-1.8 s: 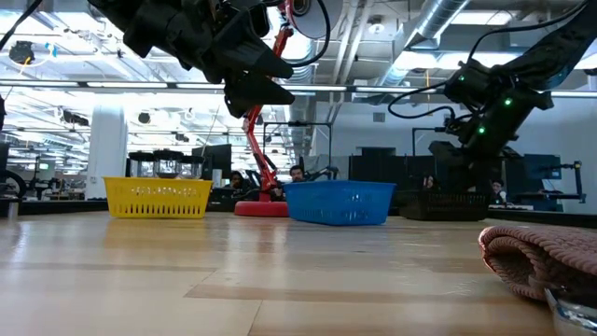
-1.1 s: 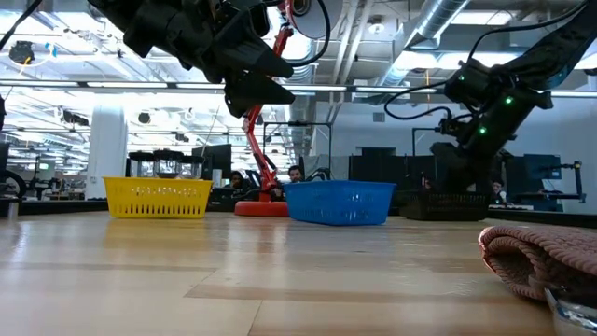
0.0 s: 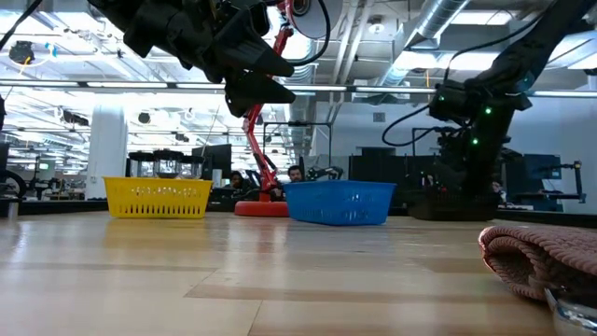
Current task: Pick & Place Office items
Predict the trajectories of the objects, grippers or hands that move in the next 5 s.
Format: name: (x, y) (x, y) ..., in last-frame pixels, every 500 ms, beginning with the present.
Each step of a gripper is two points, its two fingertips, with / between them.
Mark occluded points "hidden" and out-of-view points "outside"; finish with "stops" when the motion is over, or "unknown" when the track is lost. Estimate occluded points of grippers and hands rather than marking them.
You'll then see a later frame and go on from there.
robot's left gripper: (295, 98)/(292, 74) (294, 98)/(292, 74) (294, 98)/(292, 74) (294, 98)/(292, 74) (295, 98)/(292, 74) (295, 97)/(293, 73) (295, 96)/(293, 72) (301, 86)/(299, 61) (318, 52)/(318, 28) stops
robot's right gripper: (465, 201)/(465, 201) (470, 192)/(470, 192) (476, 205)/(476, 205) (460, 200)/(460, 200) (461, 203)/(461, 203) (452, 198)/(452, 198) (428, 144)/(428, 144) (452, 124)/(452, 124) (472, 104)/(472, 104) (464, 108)/(464, 108) (464, 108)/(464, 108)

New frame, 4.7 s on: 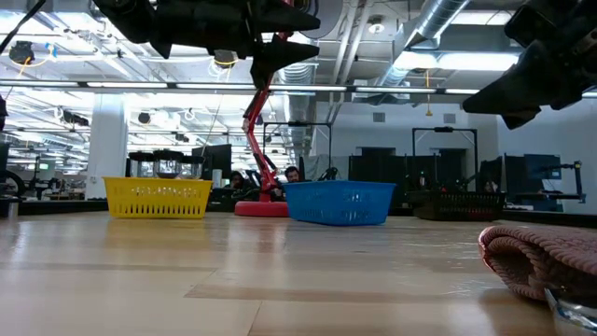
pink knitted cloth: (550, 266) (550, 266) (550, 266) (550, 266) (550, 266) (550, 266) (550, 266) (550, 266) (550, 266) (530, 278) (474, 219)
robot's left gripper: (319, 50)/(319, 26) (319, 49)/(319, 25) (319, 48)/(319, 24) (319, 48)/(319, 24) (320, 44)/(320, 19) (320, 44)/(320, 19) (320, 40)/(320, 15) (323, 20)/outside stops
robot's right gripper: (464, 107)/(464, 107) (464, 107)/(464, 107) (455, 108)/(455, 109) (456, 80)/(443, 91) (451, 75)/(426, 88) (504, 79)/(446, 102) (593, 71)/(454, 111) outside/(526, 190) outside/(483, 206) outside/(490, 273) (563, 278)/(525, 274)

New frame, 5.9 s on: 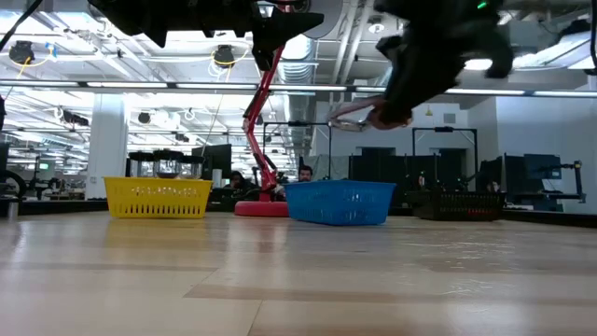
pink knitted cloth: (373, 114) (358, 169) (351, 182) (348, 189) hidden hidden hidden hidden hidden hidden hidden
robot's left gripper: (323, 16)/outside (323, 16)/outside (323, 16)/outside (323, 16)/outside (323, 16)/outside (323, 16)/outside (323, 17)/outside (323, 16)/outside (323, 15)/outside outside outside
robot's right gripper: (383, 120)/(382, 119) (369, 171)/(368, 170) (357, 177)/(354, 175) (358, 178)/(350, 172) (348, 169)/(342, 163) (351, 174)/(351, 173) (357, 210)/(357, 210) (343, 171)/(343, 171) (358, 123)/(358, 123) (412, 73)/(412, 73) (429, 61)/(429, 61)

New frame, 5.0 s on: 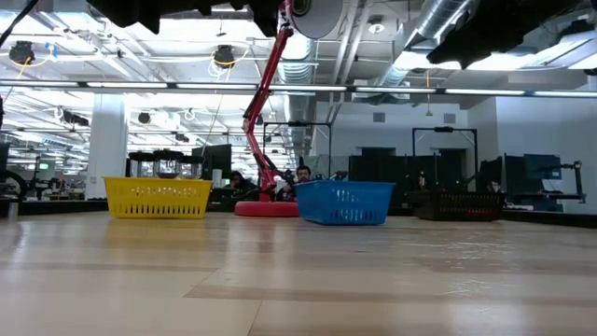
robot's left gripper: outside outside outside outside outside outside outside outside (150, 2)/(150, 2) (157, 14)/(157, 14) (161, 21)/(161, 21)
robot's right gripper: (429, 61)/(429, 61) (423, 46)/(423, 46) (434, 58)/(434, 58) (449, 31)/(449, 31) (468, 6)/(468, 6) (490, 14)/(490, 14) (507, 14)/(507, 14) (503, 23)/(503, 23) (501, 22)/(501, 22) (493, 46)/(493, 46) (489, 55)/(489, 55)

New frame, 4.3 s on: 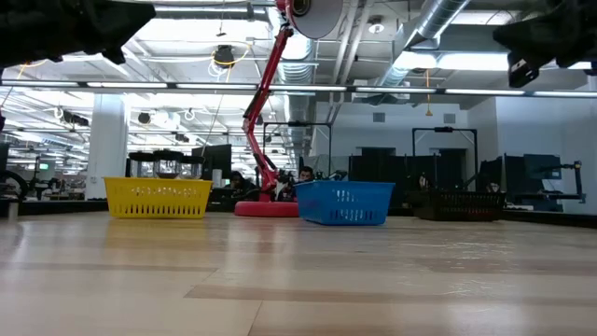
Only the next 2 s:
robot's left gripper: (154, 9)/(154, 9) (161, 21)/(161, 21) (161, 21)/(161, 21) (165, 29)/(165, 29) (171, 43)/(171, 43)
robot's right gripper: (496, 37)/(496, 37) (493, 46)/(493, 46) (487, 66)/(487, 66) stops

